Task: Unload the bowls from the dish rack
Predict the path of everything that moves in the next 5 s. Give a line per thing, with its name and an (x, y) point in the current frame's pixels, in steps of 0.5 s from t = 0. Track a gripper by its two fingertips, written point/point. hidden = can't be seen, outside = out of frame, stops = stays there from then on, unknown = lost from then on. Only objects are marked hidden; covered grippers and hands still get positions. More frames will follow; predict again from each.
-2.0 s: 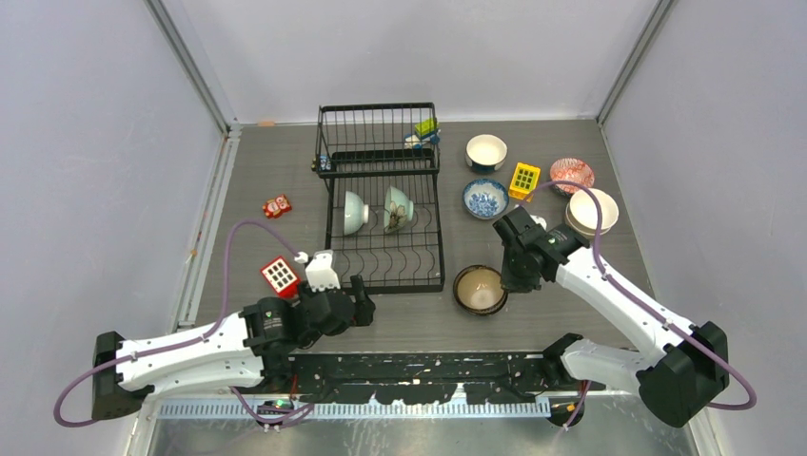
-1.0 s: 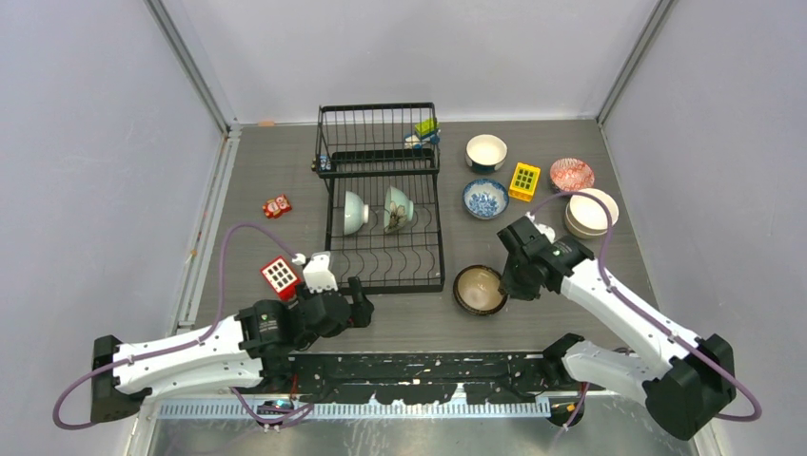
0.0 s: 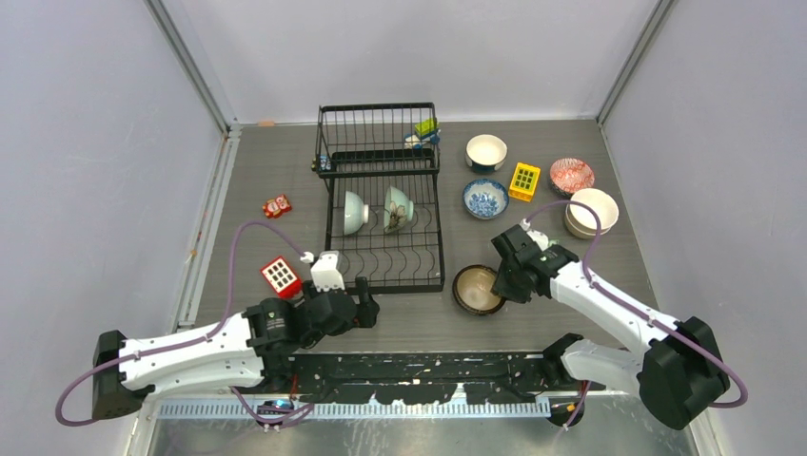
smaller brown bowl: (478, 288) (482, 276) (490, 252) stops
larger brown bowl: (479, 291) (482, 278) (490, 255) stops
robot's left gripper: (341, 307)/(377, 305) (340, 307)/(376, 305) (333, 285)/(372, 285) (339, 244)/(370, 244) (376, 225)/(401, 230) (385, 215)/(403, 219) (395, 213)/(404, 216) (398, 214)/(399, 214) (394, 221)/(395, 221) (397, 224)/(397, 224) (391, 218)/(392, 218)
robot's right gripper: (496, 292)/(506, 296) (501, 286)/(508, 289) (507, 261)/(518, 268) (506, 250)/(524, 261) (498, 256)/(515, 265) (492, 261)/(506, 268) (489, 259)/(501, 265) stops

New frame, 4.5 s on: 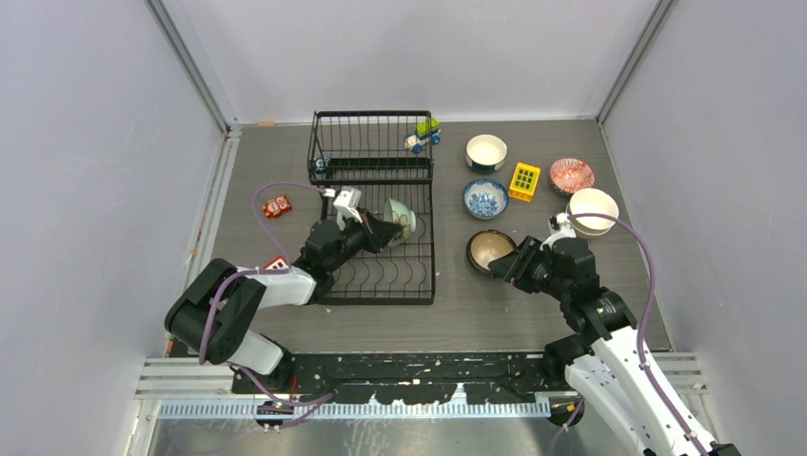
green bowl with flower pattern: (400, 222) (395, 215) (390, 233) (411, 280) (433, 305) (437, 314) (443, 314) (448, 308) (456, 304) (474, 306) (468, 313)
robot's left gripper: (397, 224)/(397, 224) (391, 218)/(392, 218) (384, 239)/(384, 240) (413, 301)/(414, 302) (434, 330)/(434, 331) (431, 339)/(430, 341) (436, 340)/(436, 341) (436, 339)/(435, 340) (435, 305)/(433, 349) (398, 280)/(421, 319) (360, 253)/(400, 271)
robot's right gripper: (490, 264)/(500, 269) (490, 264)/(500, 269) (490, 257)/(505, 262) (501, 254)/(519, 259) (522, 258)/(542, 269) (471, 290)/(494, 291) (463, 304)/(482, 300) (464, 308)/(465, 308) (486, 296)/(488, 296) (502, 305)/(504, 305) (490, 316)/(492, 316)

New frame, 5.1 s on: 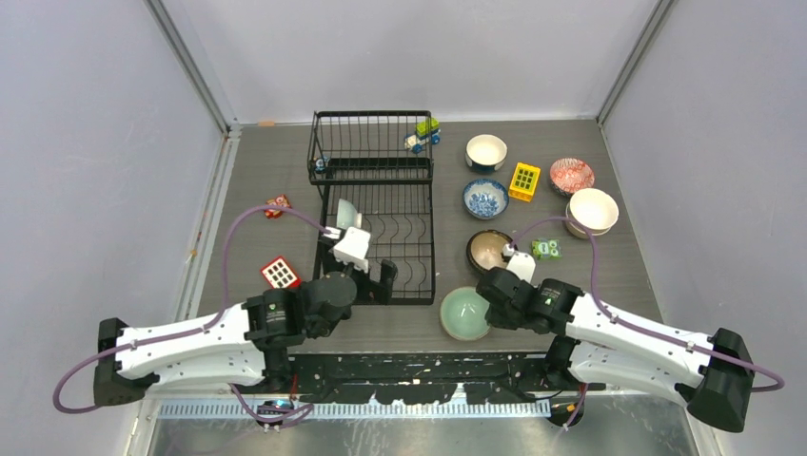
robot's left gripper: (356, 251)/(396, 268) (339, 253)/(380, 264) (330, 253)/(371, 261) (313, 248)/(351, 245) (315, 243)/(346, 233) (322, 225)/(356, 222) (326, 216)/(351, 213) (337, 213)/(356, 211) (333, 225)/(352, 221) (340, 219)/(352, 217) (348, 215)/(350, 214)
robot's right gripper: (490, 317)/(492, 317) (486, 318)/(490, 319) (476, 298)/(500, 302) (487, 237)/(503, 240) (477, 242)/(491, 246) (482, 261)/(496, 264) (480, 264)/(494, 267) stops

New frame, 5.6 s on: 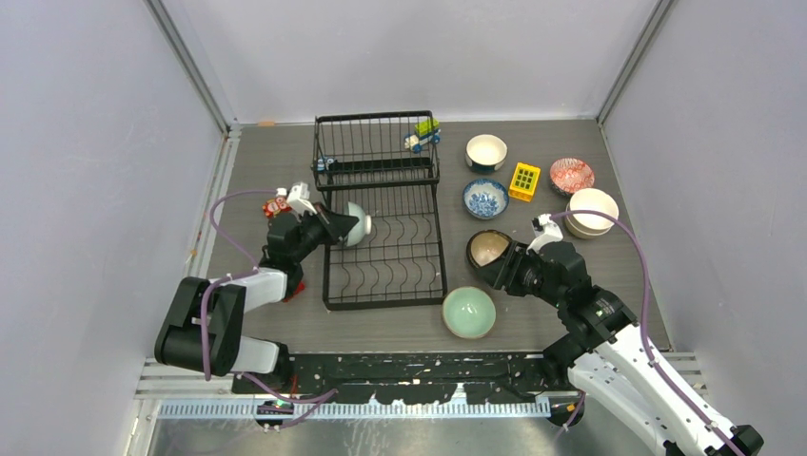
plain pale green bowl: (356, 224) (355, 225) (354, 225) (356, 224) (356, 217) (360, 227) (361, 245) (361, 264) (376, 245) (395, 267) (410, 286)
robot's left gripper: (355, 218)/(356, 218) (355, 220)/(356, 219) (349, 216)/(350, 216) (351, 215)/(351, 214) (350, 207)/(350, 207) (354, 220)/(355, 219) (361, 256)/(361, 257) (365, 268)/(366, 268) (381, 263)/(381, 265) (404, 302)/(404, 304) (404, 316)/(403, 318)
robot's right gripper: (478, 271)/(492, 273) (478, 271)/(492, 273) (478, 271)/(492, 273) (479, 271)/(492, 274) (478, 272)/(492, 274) (479, 266)/(494, 269) (484, 259)/(503, 261) (491, 247)/(514, 246) (481, 240)/(505, 239) (448, 240)/(475, 230) (442, 265)/(465, 250)

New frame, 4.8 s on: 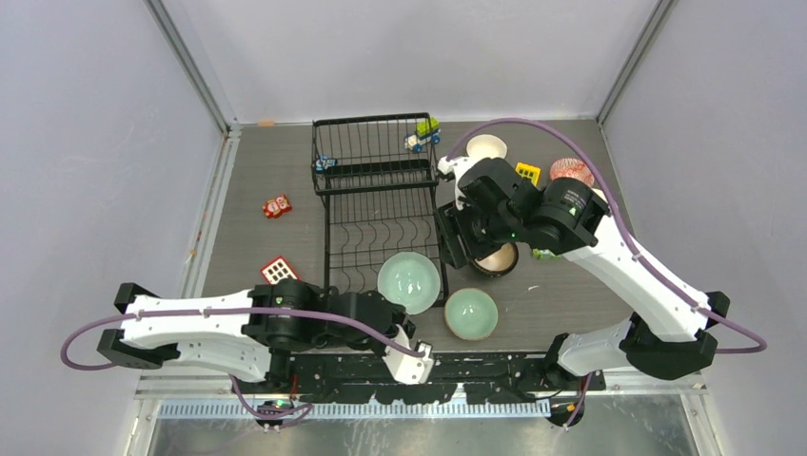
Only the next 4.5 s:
plain pale green bowl: (409, 282) (412, 293) (415, 301) (419, 297) (441, 285) (460, 278) (457, 275) stops
robot's left gripper: (403, 310)/(403, 312) (408, 328)/(407, 330) (409, 331)/(409, 333) (410, 327)/(409, 331) (399, 275)/(415, 326) (407, 268)/(447, 276) (415, 264)/(445, 265) (424, 266)/(436, 266) (428, 270)/(429, 270) (426, 273)/(427, 273)
robot's right gripper: (444, 257)/(468, 243) (437, 276)/(456, 261) (430, 284)/(445, 273) (434, 284)/(435, 283) (469, 271)/(471, 270) (486, 271)/(487, 271) (480, 271)/(482, 271) (478, 271)/(480, 271) (477, 273)/(480, 273) (466, 270)/(481, 269)

